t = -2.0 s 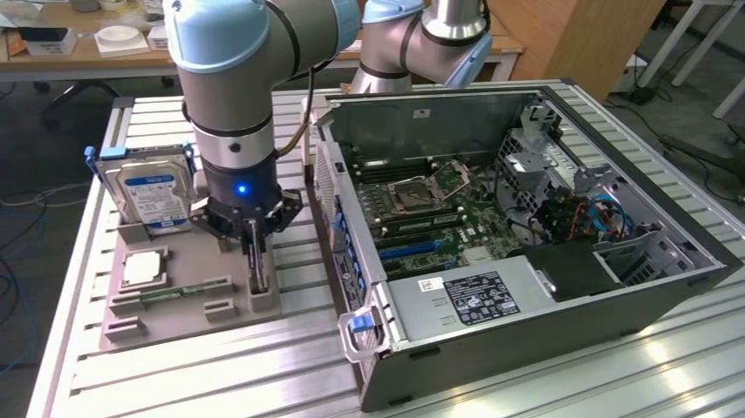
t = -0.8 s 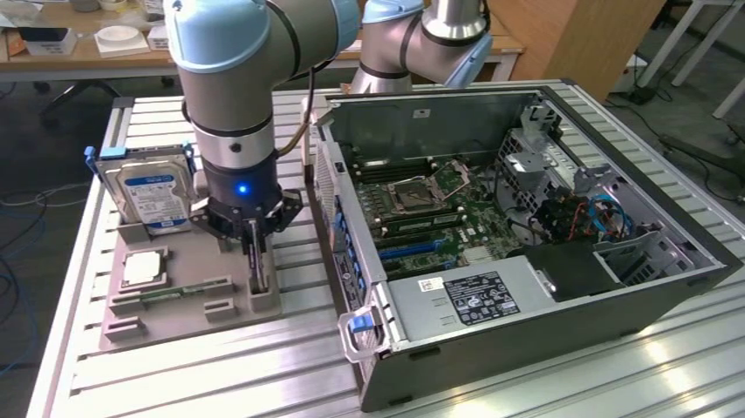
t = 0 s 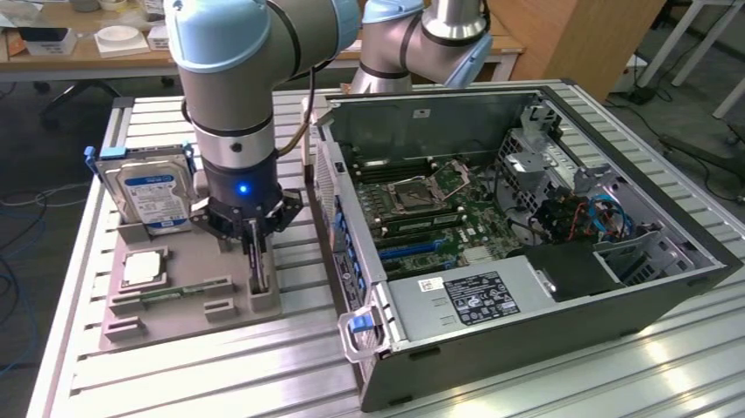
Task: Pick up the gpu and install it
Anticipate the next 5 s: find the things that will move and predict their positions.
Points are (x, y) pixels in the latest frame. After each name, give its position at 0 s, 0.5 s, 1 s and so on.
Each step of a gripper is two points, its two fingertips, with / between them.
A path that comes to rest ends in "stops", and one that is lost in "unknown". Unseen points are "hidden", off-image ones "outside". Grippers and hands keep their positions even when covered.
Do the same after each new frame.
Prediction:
graphics card: (256, 252) (256, 248) (255, 245) (254, 242) (252, 238) (251, 235) (250, 233) (250, 230) (249, 225) (248, 218) (247, 214)
gripper: (263, 246)/(250, 247) (262, 242)/(249, 244) (261, 238)/(248, 240) (261, 235)/(247, 237) (260, 231)/(247, 233) (260, 228)/(246, 230) (259, 227)/(246, 228) (259, 224)/(245, 226) (258, 220)/(244, 222) (257, 213)/(243, 215) (256, 209)/(242, 211)

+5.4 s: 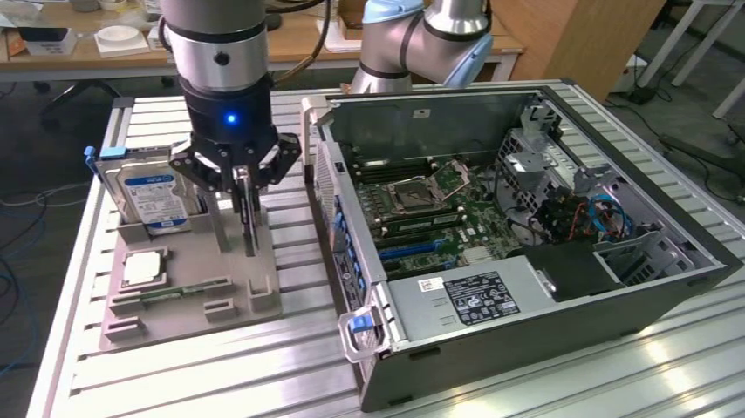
graphics card: (246, 210) (245, 206) (244, 201) (243, 196) (242, 192) (241, 186) (240, 180) (239, 174) (239, 168) (237, 162) (236, 155)
gripper: (255, 206)/(241, 208) (255, 203)/(240, 205) (254, 199)/(239, 201) (253, 194)/(238, 196) (252, 189)/(237, 191) (251, 184)/(236, 186) (251, 179)/(235, 181) (250, 174)/(234, 176) (249, 169)/(233, 171) (248, 163)/(231, 165) (247, 158)/(230, 159)

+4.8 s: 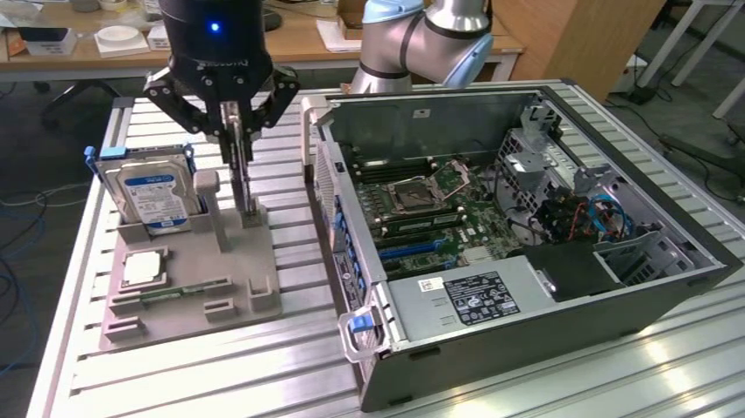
graphics card: (236, 158) (235, 151) (234, 144) (233, 136) (232, 132) (232, 130) (234, 130) (237, 130) (241, 129) (246, 129) (250, 128)
gripper: (247, 160)/(231, 162) (246, 154)/(229, 156) (245, 148)/(228, 150) (244, 141)/(227, 143) (243, 136)/(225, 138) (243, 136)/(225, 138) (245, 136)/(227, 137) (248, 135)/(231, 137) (254, 135)/(237, 136) stops

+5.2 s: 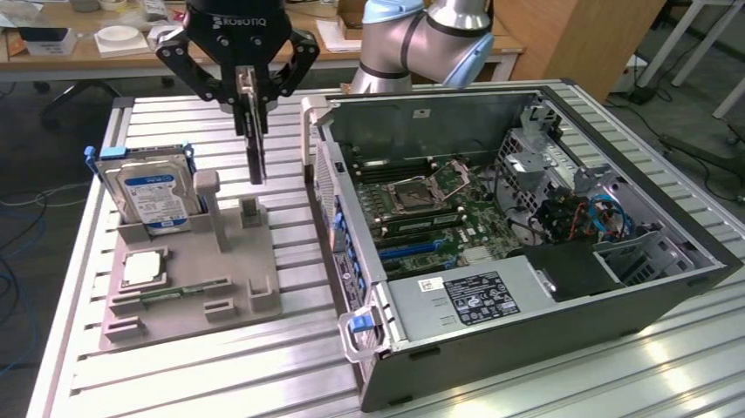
graphics card: (251, 128) (258, 127) (265, 127) (272, 127) (281, 126) (295, 125) (305, 124) (312, 123) (320, 123) (328, 123) (336, 122)
gripper: (261, 134)/(244, 136) (264, 134)/(247, 135) (267, 134)/(250, 135) (273, 133)/(256, 134) (285, 132)/(269, 133) (297, 131)/(280, 132) (307, 130)/(291, 131) (314, 129)/(298, 130) (322, 128)/(306, 130) (329, 127)/(313, 129) (336, 127)/(320, 128)

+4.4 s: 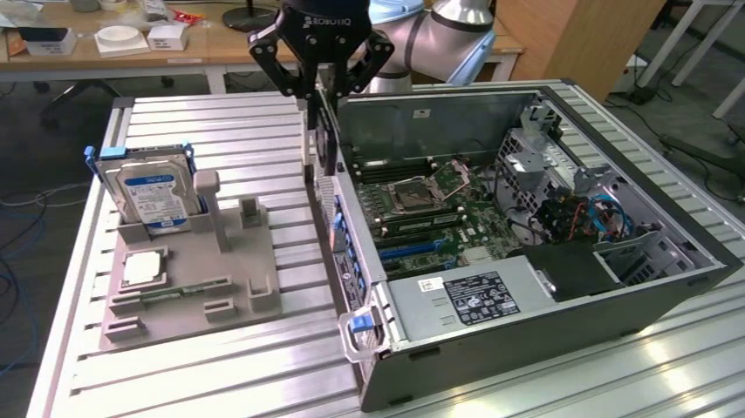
graphics card: (326, 123) (334, 122) (342, 122) (350, 121) (358, 121) (365, 120) (373, 120) (380, 120) (388, 119) (396, 118) (403, 117)
gripper: (328, 128)/(312, 129) (335, 127)/(319, 128) (342, 126)/(326, 127) (349, 125)/(334, 127) (356, 125)/(341, 126) (363, 124)/(348, 125) (370, 123)/(355, 125) (377, 123)/(362, 124) (384, 122)/(370, 123) (391, 121)/(377, 123) (398, 121)/(384, 122)

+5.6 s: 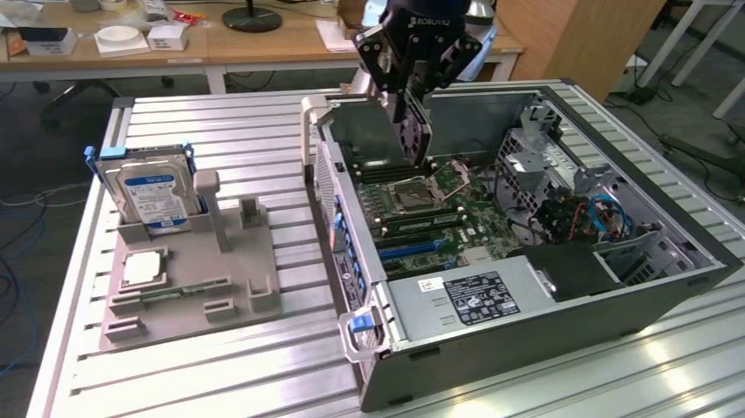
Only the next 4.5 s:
graphics card: (411, 117) (419, 116) (426, 116) (432, 116) (439, 115) (446, 115) (453, 115) (460, 114) (468, 114) (475, 114)
gripper: (406, 120)/(393, 121) (413, 119)/(400, 120) (420, 119)/(406, 120) (427, 118)/(413, 119) (434, 117)/(420, 118) (441, 117)/(427, 118) (447, 116)/(434, 117) (454, 115)/(441, 116) (461, 115)/(448, 116) (468, 114)/(455, 115)

